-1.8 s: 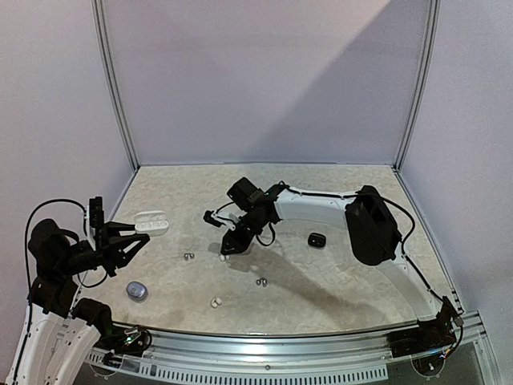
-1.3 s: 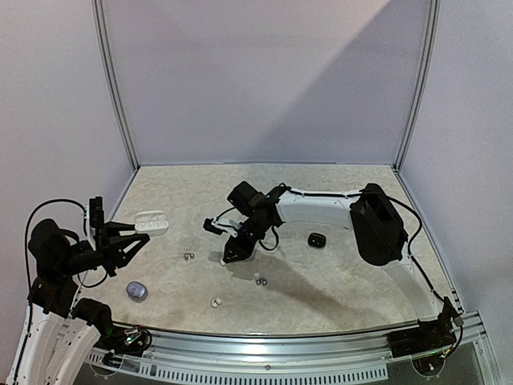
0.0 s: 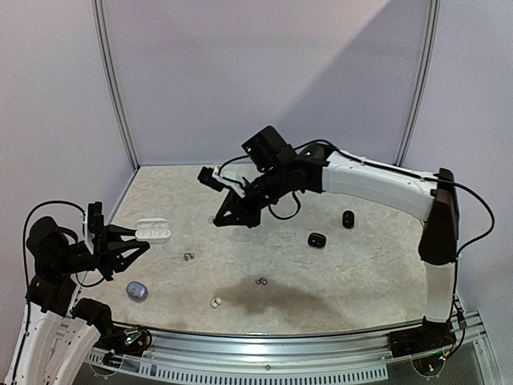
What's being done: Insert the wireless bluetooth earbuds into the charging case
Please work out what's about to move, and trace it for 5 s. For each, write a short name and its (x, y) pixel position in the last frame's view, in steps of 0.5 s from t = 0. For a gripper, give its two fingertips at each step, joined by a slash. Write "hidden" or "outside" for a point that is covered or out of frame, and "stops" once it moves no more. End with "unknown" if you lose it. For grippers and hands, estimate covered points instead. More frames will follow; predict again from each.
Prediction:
white charging case: (153, 232) (153, 248) (154, 249) (154, 247) (154, 245) (154, 243) (154, 241) (155, 239) (156, 235) (150, 222) (145, 214)
white earbud: (212, 220) (182, 234) (169, 242) (166, 246) (164, 247) (160, 243) (160, 242) (161, 242) (162, 237) (156, 223) (151, 214)
robot's left gripper: (147, 235)/(148, 244) (147, 249)/(146, 261) (148, 253)/(147, 265) (148, 250)/(148, 262) (149, 245)/(148, 256) (148, 244)/(148, 255) (149, 243)/(148, 254) (149, 242)/(149, 253) (152, 238)/(151, 248) (146, 226)/(148, 234) (138, 219)/(141, 226)
robot's right gripper: (216, 224)/(216, 222) (188, 239)/(187, 234) (172, 241)/(171, 237) (173, 248)/(172, 243) (171, 252)/(170, 247) (165, 244)/(165, 239) (166, 243)/(166, 238) (167, 246)/(167, 234) (167, 243)/(167, 224) (183, 212)/(186, 197) (205, 282)/(206, 276)

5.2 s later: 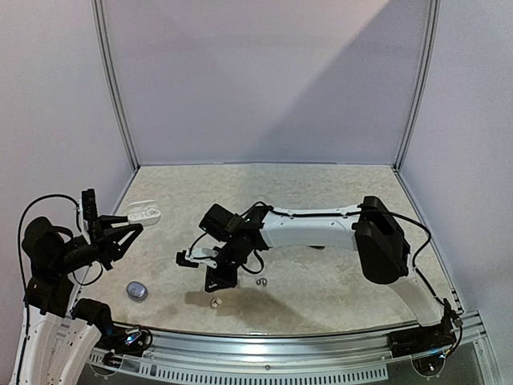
white charging case: (144, 213) (144, 213) (144, 213) (144, 214) (144, 215) (145, 215) (146, 216) (147, 219) (150, 223) (155, 229) (164, 239)
white earbud: (151, 213) (151, 213) (151, 213) (151, 214) (151, 215) (152, 215) (152, 216) (154, 219) (156, 224) (162, 231) (171, 240)
white earbud: (216, 302) (216, 302) (221, 309) (223, 313) (224, 313) (224, 313) hidden hidden hidden (186, 211) (167, 233)
robot's left gripper: (138, 219)/(141, 226) (138, 219)/(141, 226) (138, 219)/(141, 226) (138, 220)/(141, 226) (139, 220)/(141, 227) (139, 221)/(141, 227) (139, 221)/(142, 228) (140, 222)/(142, 229) (139, 222)/(142, 230) (147, 231)/(148, 240) (160, 240)/(159, 249)
robot's right gripper: (208, 290)/(209, 283) (213, 297)/(214, 291) (221, 304)/(221, 299) (224, 308)/(224, 302) (222, 303)/(224, 296) (221, 307)/(224, 297) (221, 314)/(224, 304) (220, 315)/(221, 313) (220, 303)/(220, 302) (188, 215)/(188, 213) (153, 234)/(153, 231)

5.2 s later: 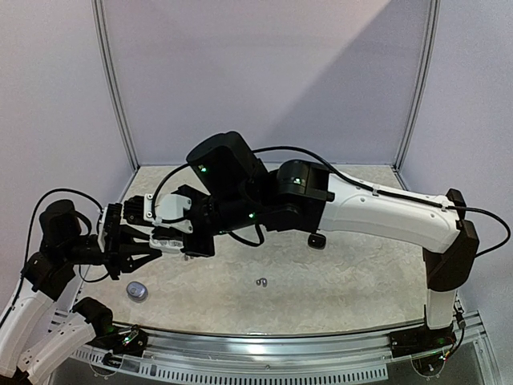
white charging case: (167, 242) (167, 242) (166, 242) (166, 241) (166, 242) (166, 242) (166, 243) (165, 243) (164, 243) (164, 243) (190, 241)
robot's left gripper: (161, 243)/(160, 252) (160, 243)/(160, 252) (160, 242)/(160, 252) (160, 242)/(159, 252) (159, 242)/(159, 252) (160, 242)/(159, 252) (160, 243)/(160, 253) (159, 244)/(159, 254) (158, 242)/(159, 252) (158, 241)/(158, 250) (158, 229)/(160, 261)
robot's right gripper: (156, 235)/(156, 233) (156, 236)/(156, 234) (158, 237)/(158, 235) (157, 240)/(157, 229) (158, 247)/(158, 234) (159, 251)/(158, 232) (162, 209)/(166, 191) (166, 240)/(168, 227) (182, 233)/(193, 189) (174, 252)/(175, 234) (180, 239)/(180, 233)

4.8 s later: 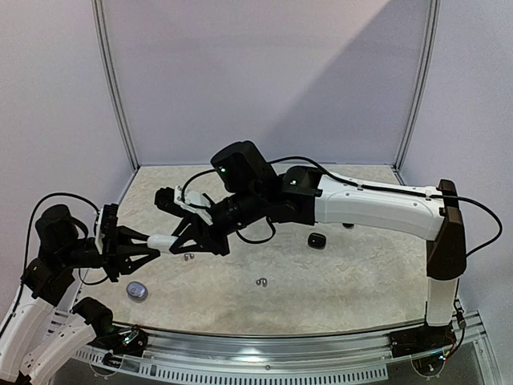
white charging case: (164, 243) (247, 235) (280, 233) stops
blue-grey charging case: (137, 291) (137, 291) (137, 291) (137, 291) (137, 291) (137, 290) (140, 283) (156, 243) (167, 217) (169, 217) (169, 210)
robot's left gripper: (159, 242)/(159, 251) (147, 213)/(160, 240) (139, 213)/(158, 235) (134, 207)/(146, 244) (139, 262)/(120, 287) (145, 281)/(127, 303) (142, 282)/(133, 295) (148, 211)/(150, 230) (167, 209)/(171, 228) (167, 207)/(172, 226) (148, 200)/(166, 229)
robot's right gripper: (173, 247)/(173, 241) (258, 209)/(261, 208) (280, 237)/(285, 238) (280, 225)/(301, 225) (274, 206)/(297, 198) (271, 212)/(294, 202) (269, 212)/(292, 202) (243, 177)/(261, 175) (173, 209)/(185, 208) (172, 212)/(176, 212) (174, 209)/(176, 207)

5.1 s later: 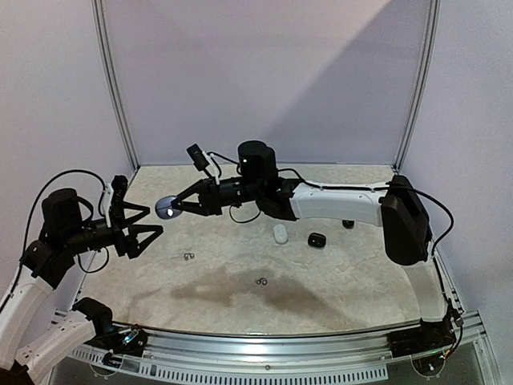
blue-grey charging case: (168, 207) (159, 199) (152, 200) (153, 205) (138, 204) (132, 207) (132, 207) (133, 208) (135, 207) (140, 208) (149, 217)
robot's left gripper: (149, 210)/(162, 229) (149, 200)/(152, 211) (147, 197)/(149, 206) (149, 201)/(149, 206) (129, 203)/(134, 204) (126, 205)/(132, 206) (127, 206)/(133, 207) (127, 206)/(133, 207) (129, 207)/(134, 207) (136, 207)/(141, 209) (146, 212)/(150, 216)
robot's right gripper: (173, 205)/(175, 203) (164, 195)/(164, 191) (158, 199)/(157, 194) (158, 205)/(157, 200) (165, 221)/(180, 206) (177, 255)/(191, 240) (180, 259)/(187, 248) (188, 262)/(191, 255) (209, 270)/(212, 263) (226, 276)/(231, 267) (223, 279)/(235, 261)

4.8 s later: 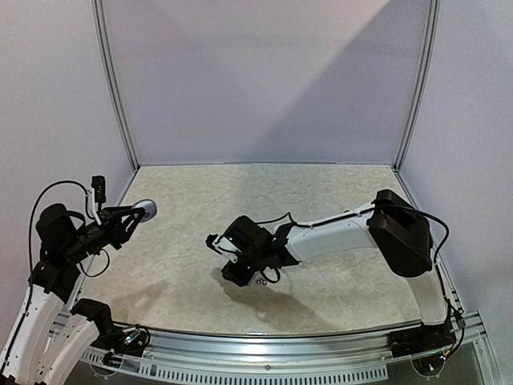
blue-grey charging case: (143, 211) (155, 223) (161, 232) (162, 234) (162, 233) (159, 229) (154, 223) (155, 224) (156, 224) (156, 226) (157, 229)
robot's left gripper: (139, 208)/(143, 211) (150, 213)/(153, 221) (159, 228)/(159, 238) (159, 227)/(159, 237) (158, 224)/(158, 243) (153, 230)/(152, 245) (155, 222)/(154, 237) (159, 225)/(158, 239) (159, 227)/(159, 237) stops
robot's right gripper: (224, 278)/(234, 264) (208, 239)/(219, 215) (181, 236)/(181, 214) (171, 239)/(170, 227) (170, 240)/(170, 232) (165, 227)/(164, 218) (163, 228)/(162, 220) (164, 230)/(164, 221) (165, 230)/(164, 221) (165, 231)/(164, 223) (162, 236)/(162, 216)

